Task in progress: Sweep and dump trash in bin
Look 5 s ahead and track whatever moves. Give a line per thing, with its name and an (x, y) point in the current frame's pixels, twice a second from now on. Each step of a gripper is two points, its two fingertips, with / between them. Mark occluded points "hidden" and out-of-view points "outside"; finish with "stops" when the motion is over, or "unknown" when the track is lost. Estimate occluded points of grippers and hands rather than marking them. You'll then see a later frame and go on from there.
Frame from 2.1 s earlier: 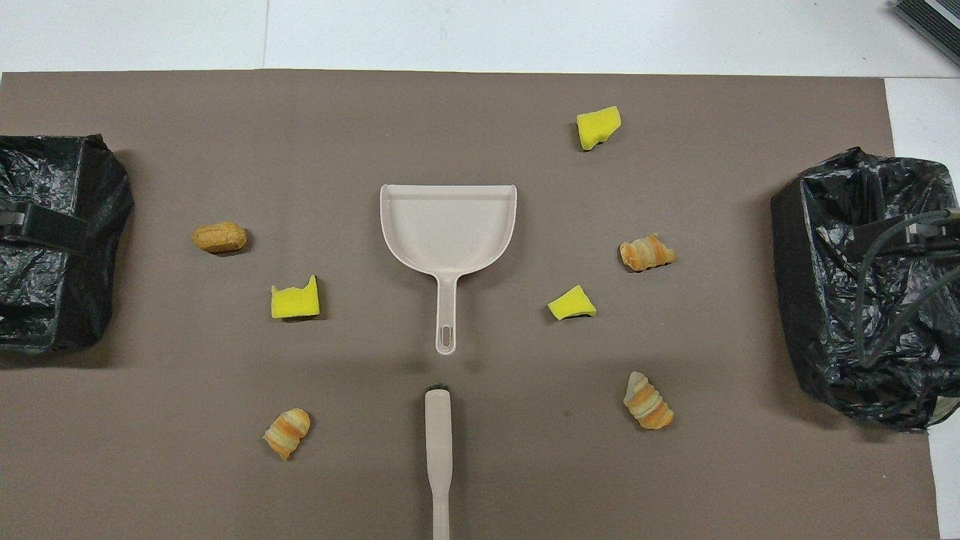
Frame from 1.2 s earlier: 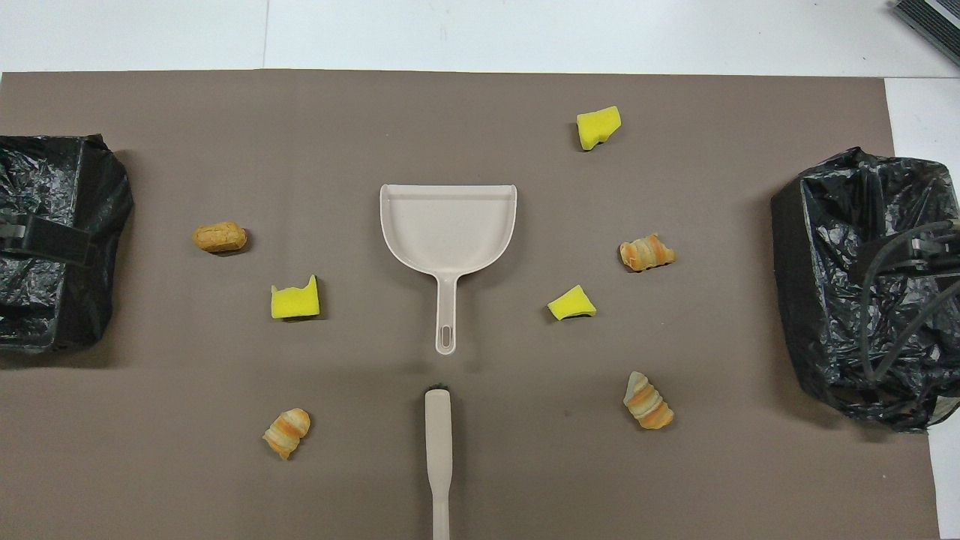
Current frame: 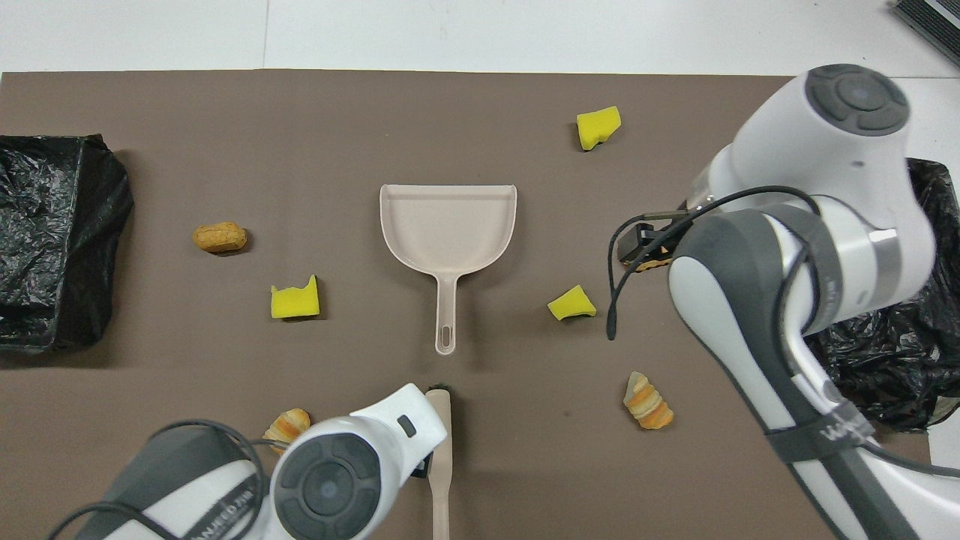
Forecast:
beige dustpan: (447, 258) (447, 258) (447, 258) (447, 258) (451, 254) (461, 239) (469, 224) (474, 252) (486, 293) (481, 316) (482, 318)
beige hand brush: (438, 477) (438, 477) (438, 477) (432, 480) (371, 479) (289, 480) (232, 473) (204, 405) (182, 326) (137, 299) (143, 291)
notched yellow sponge piece: (295, 299) (295, 299) (295, 299) (295, 299) (295, 299) (295, 299) (295, 299) (296, 294) (300, 273) stops
small striped croissant: (286, 434) (286, 434) (286, 434) (286, 434) (286, 434) (286, 433) (283, 426) (268, 387) (259, 318) stops
robot's left gripper: (407, 454)/(341, 444) (456, 517)/(396, 510) (460, 521)/(410, 515) (435, 518)/(420, 516) (361, 518)/(347, 509) (247, 513)/(238, 498) (206, 503)/(201, 488) (180, 425)/(174, 411) (158, 349)/(147, 336) (114, 327)/(97, 322) (133, 314)/(116, 312)
robot's right gripper: (689, 262)/(625, 263) (579, 282)/(519, 274) (506, 317)/(449, 303) (474, 323)/(421, 314) (459, 316)/(439, 315) (483, 286)/(463, 287) (514, 281)/(497, 290) (545, 268)/(538, 286) (562, 295)/(559, 315) (549, 309)/(547, 329) (549, 311)/(548, 330)

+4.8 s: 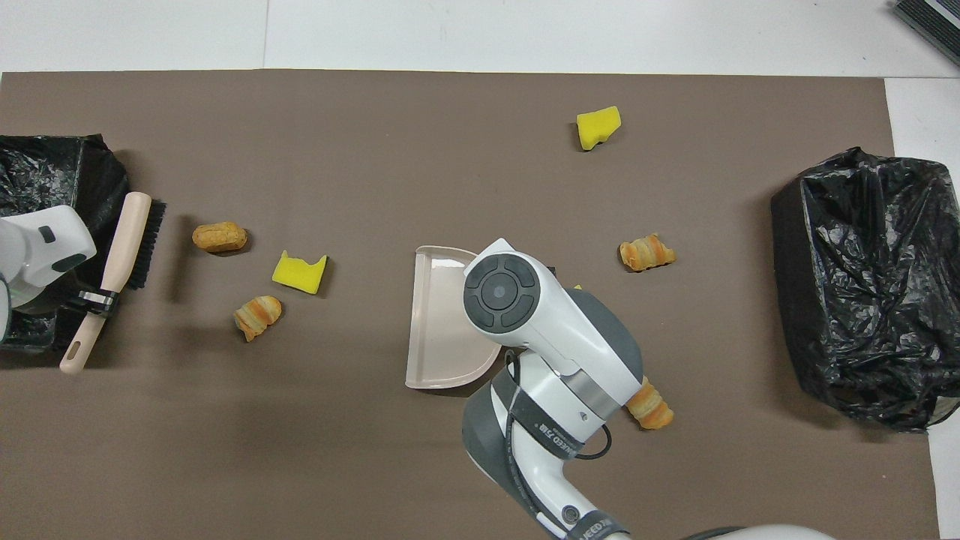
beige dustpan: (482, 318) (482, 318) (484, 319) (495, 321) (498, 321) (498, 321) (498, 321) (498, 321) (502, 321) (511, 321) (534, 309)
beige hand brush: (113, 282) (189, 305) (290, 334) (395, 369) (438, 379) (335, 309) (290, 282) (288, 276) (367, 313) (416, 349) (426, 394)
brown nugget: (221, 237) (249, 236) (308, 235) (322, 237) (322, 237) (322, 237) (322, 237) (349, 248) (419, 282) (455, 309) (490, 310)
notched yellow sponge piece: (300, 273) (300, 273) (343, 282) (450, 294) (480, 285) (480, 285) (480, 285) (480, 285) (485, 285) (495, 283) (519, 269)
small striped croissant: (258, 316) (258, 316) (324, 325) (444, 354) (499, 326) (499, 326) (499, 326) (499, 326) (502, 325) (512, 324) (536, 313)
robot's left gripper: (105, 308)/(88, 305) (186, 329)/(169, 328) (296, 355)/(280, 355) (400, 389)/(384, 390) (449, 402)/(432, 402) (334, 331)/(317, 331) (231, 283)/(215, 281) (286, 299)/(272, 294) (379, 345)/(365, 339) (429, 395)/(414, 391) (418, 403)/(401, 401)
robot's right gripper: (549, 311)/(548, 330) (549, 311)/(548, 330) (552, 312)/(551, 332) (571, 312)/(570, 331) (571, 312)/(570, 332) (571, 312)/(570, 332) (571, 312)/(570, 332) (571, 312)/(570, 332) (577, 311)/(576, 330) (591, 305)/(592, 324) (602, 300)/(604, 318)

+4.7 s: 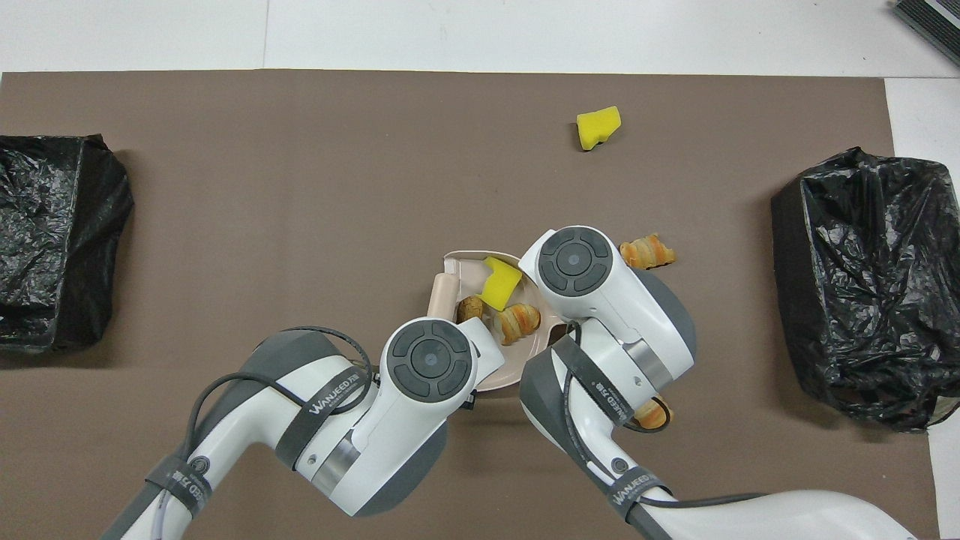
beige dustpan: (514, 321) (550, 300) (585, 278) (711, 253) (857, 267) (923, 279) (938, 283) (942, 296) (905, 279) (841, 251) (733, 239)
beige hand brush: (438, 365) (417, 418) (395, 472) (411, 495) stops
brown nugget: (471, 321) (505, 300) (539, 280) (663, 255) (810, 268) (876, 279) (870, 280) (834, 287) (834, 288) hidden hidden
notched yellow sponge piece: (499, 282) (535, 259) (570, 236) (693, 210) (844, 227) (917, 237) (912, 238) (855, 237) (855, 237) hidden hidden
small striped croissant: (516, 324) (553, 303) (590, 283) (711, 260) (857, 278) (931, 285) (922, 285) (866, 290) (855, 314) (855, 314) hidden
robot's left gripper: (430, 393)/(415, 389) (406, 423)/(388, 423) (398, 505)/(381, 504) (416, 538)/(400, 537) (421, 533)/(392, 533) (396, 444)/(332, 443) (274, 346)/(198, 335) (136, 311)/(45, 296) (118, 280)/(26, 266) (92, 283)/outside (92, 283)/outside
robot's right gripper: (591, 305)/(592, 323) (608, 294)/(610, 313) (674, 261)/(677, 282) (813, 237)/(815, 259) outside outside outside outside outside outside (832, 292)/(820, 310)

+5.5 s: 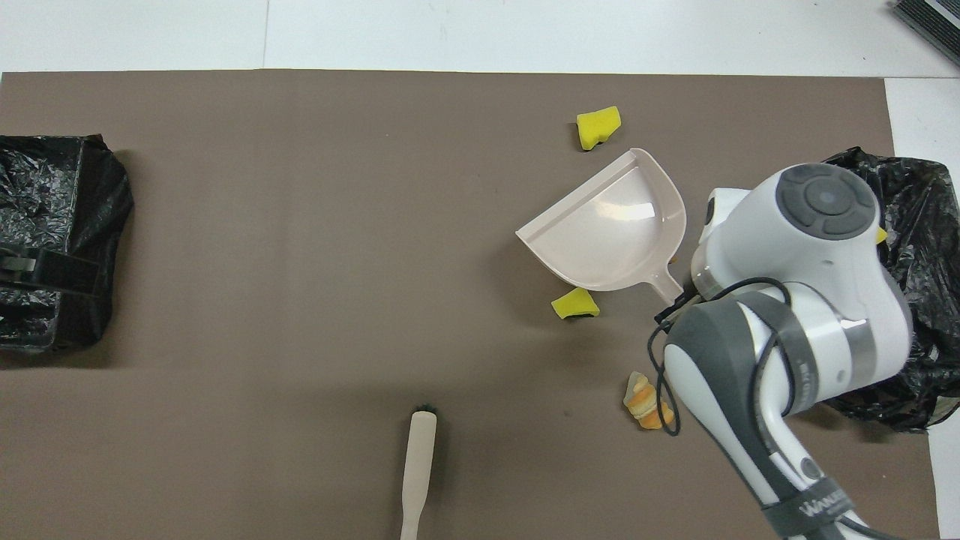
beige dustpan: (615, 235) (531, 241) (454, 260) (437, 265) stops
beige hand brush: (415, 492) (415, 492) (415, 492) (415, 492) (415, 492) (415, 492) (415, 492) (415, 492) (415, 492) (429, 497) (476, 486)
robot's left gripper: (93, 283)/outside (93, 283)/outside (95, 283)/(1, 272) (97, 283)/(3, 272) (97, 283)/(3, 272) (97, 283)/(3, 272) (128, 289)/(37, 274) (334, 265)/(259, 262) (444, 323)/(385, 312) (451, 326)/(399, 315) (441, 324)/(409, 315)
robot's right gripper: (691, 306)/(675, 318) (564, 317)/(545, 321) (465, 326)/(446, 326) (444, 328)/(417, 327) (431, 381)/(371, 380) (425, 492)/(364, 490) outside outside outside outside outside

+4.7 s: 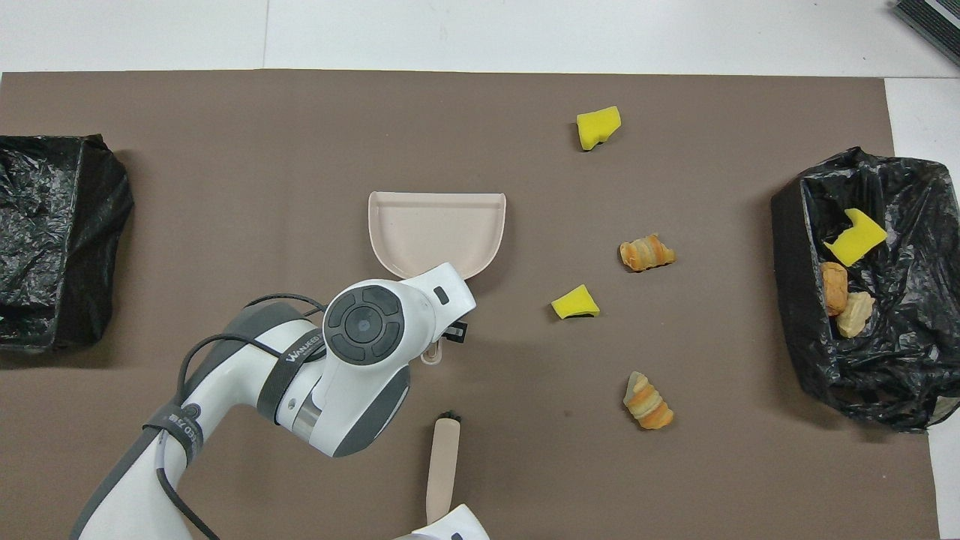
beige dustpan: (437, 266) (437, 266) (455, 260) (437, 284) (428, 302) (429, 308) stops
beige hand brush: (439, 501) (506, 473) (595, 416) (641, 368) (674, 371) (690, 424) (656, 424) (621, 423) (592, 356) (601, 331) (582, 351)
small striped croissant: (648, 401) (648, 401) hidden (648, 401) (648, 401) (645, 400) (618, 391) (591, 381) (552, 343) (542, 333) (541, 335)
small yellow sponge wedge: (574, 303) (574, 303) (574, 303) (574, 303) (574, 303) (574, 303) (574, 303) (574, 303) (560, 292) (552, 287) (537, 290)
robot's left gripper: (445, 324)/(405, 314) (441, 325)/(411, 316) (415, 319)/(399, 308) (363, 313)/(355, 294) (354, 324)/(351, 304) (355, 331)/(352, 311) stops
robot's right gripper: outside (516, 528)/(499, 528) (617, 466)/(600, 470) (669, 412)/(653, 417) (696, 406)/(680, 408) (703, 482)/(687, 480) (676, 509)/(660, 504) (621, 464)/(606, 460) (580, 398)/(564, 394) (611, 373)/(594, 371) (602, 393)/(586, 395)

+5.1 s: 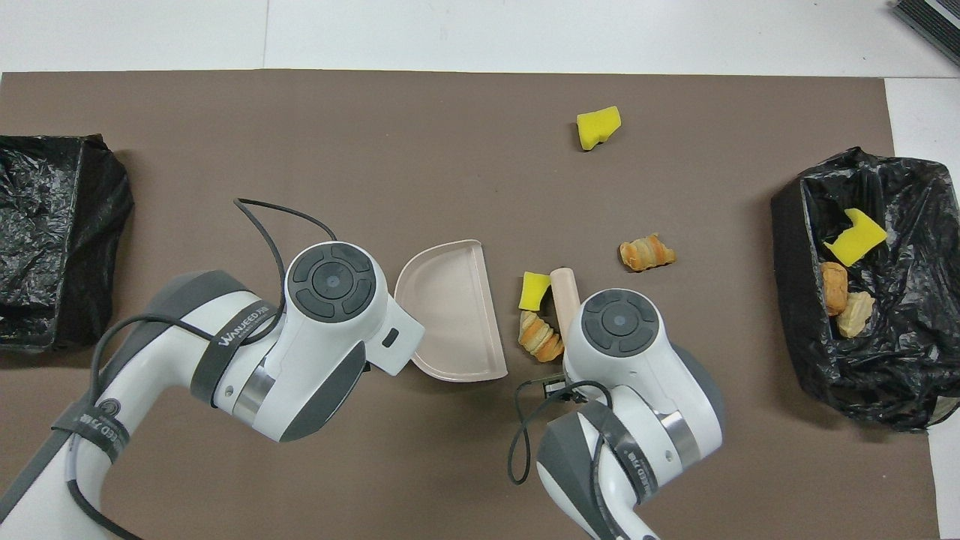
beige dustpan: (430, 314) (429, 314) (429, 307) (432, 293) stops
beige hand brush: (578, 355) (495, 370) (542, 325) (594, 273) (628, 211) (644, 161) (630, 181) (623, 216) (639, 243) (689, 246) (702, 276)
small striped croissant: (540, 336) (456, 352) (435, 331) (434, 315) stops
small yellow sponge wedge: (534, 291) (446, 301) (483, 265) (497, 253) stops
yellow sponge chunk: (598, 127) (598, 127) (598, 127) (598, 127) (598, 127) (598, 127) (598, 127) (590, 150) (576, 202) stops
robot's right gripper: (592, 394)/(577, 396) (515, 412)/(501, 415) (551, 372)/(536, 374) (621, 310)/(607, 316) (683, 231)/(670, 240) (672, 186)/(659, 195) (666, 198)/(654, 208) (643, 245)/(631, 253) (674, 278)/(661, 285) (728, 277)/(715, 283) (715, 316)/(700, 317)

